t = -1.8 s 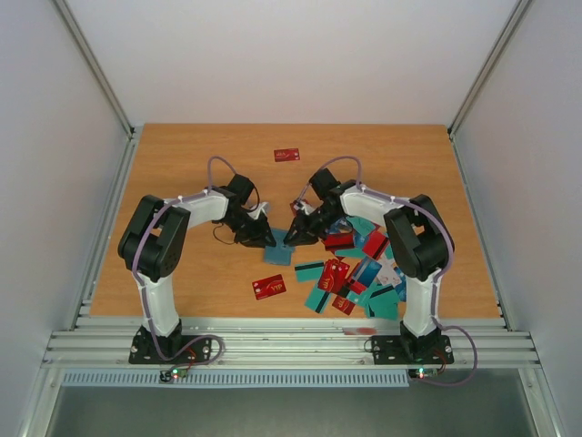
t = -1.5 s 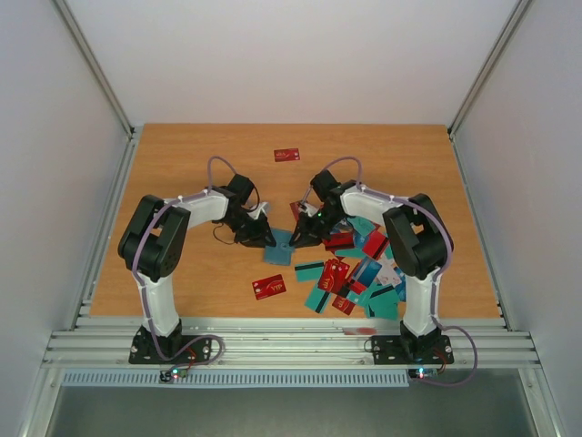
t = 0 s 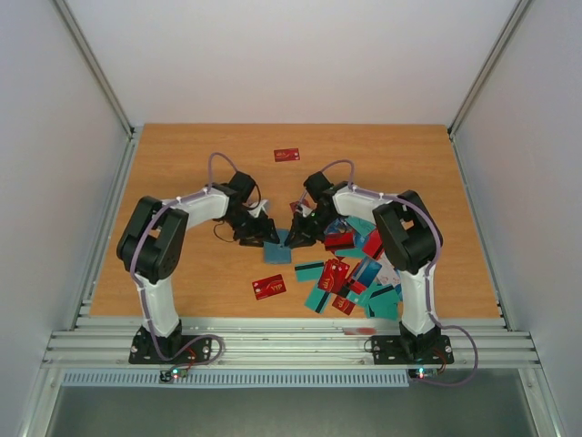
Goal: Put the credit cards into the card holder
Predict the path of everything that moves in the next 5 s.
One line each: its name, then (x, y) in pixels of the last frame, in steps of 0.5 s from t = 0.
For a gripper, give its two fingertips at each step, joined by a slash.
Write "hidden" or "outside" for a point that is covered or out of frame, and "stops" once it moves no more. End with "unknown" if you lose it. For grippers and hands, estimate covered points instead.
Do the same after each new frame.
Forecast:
robot's left gripper: (262, 245)/(278, 242) (256, 243)/(273, 242) (266, 240)/(278, 241) (272, 242)/(278, 243) stops
robot's right gripper: (286, 245)/(290, 247) (284, 242)/(288, 244) (283, 242)/(287, 244) (283, 242)/(287, 243) (283, 242)/(287, 243) (283, 241)/(287, 243) (281, 237)/(287, 240) (282, 240)/(286, 242) (276, 247)/(277, 247) (280, 252)/(280, 252) (281, 251)/(281, 252)

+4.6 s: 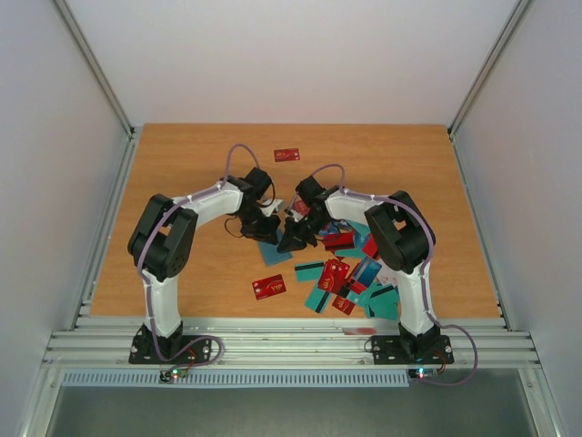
blue card holder: (275, 248) (275, 248) (274, 249) (274, 249) (274, 249) (274, 249) (274, 249) (274, 249) (274, 249) (267, 253) (262, 256)
robot's left gripper: (276, 243)/(276, 243) (275, 243)/(275, 243) (274, 244)/(274, 244) (274, 245)/(274, 245) (273, 245)/(273, 245) (273, 245)/(273, 245) (271, 247)/(271, 247) (269, 248)/(274, 248) (269, 247)/(269, 247) (262, 249)/(262, 249) (250, 251)/(255, 251)
robot's right gripper: (281, 251)/(281, 251) (281, 251)/(281, 252) (281, 252)/(282, 252) (282, 249)/(283, 250) (279, 233)/(281, 234) (278, 240)/(279, 241) (279, 241)/(279, 242) (284, 243)/(285, 243) (290, 249)/(291, 249) (288, 240)/(290, 241) (281, 239)/(284, 240)

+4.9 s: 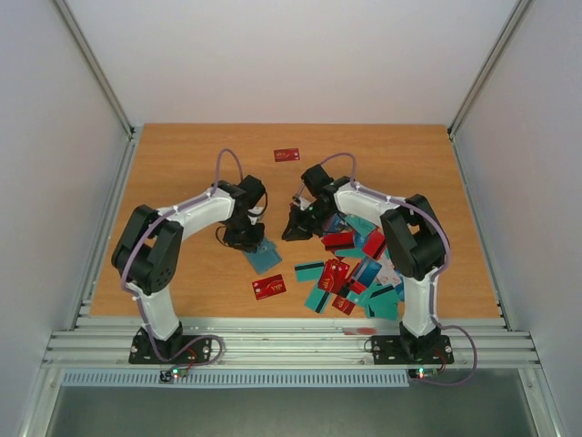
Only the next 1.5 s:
robot's left gripper: (250, 251)/(255, 251) (241, 255)/(247, 255) (215, 234)/(242, 236) (188, 209)/(225, 212)
robot's right gripper: (283, 238)/(286, 240) (277, 242)/(280, 243) (270, 202)/(295, 204) (298, 164)/(330, 162)

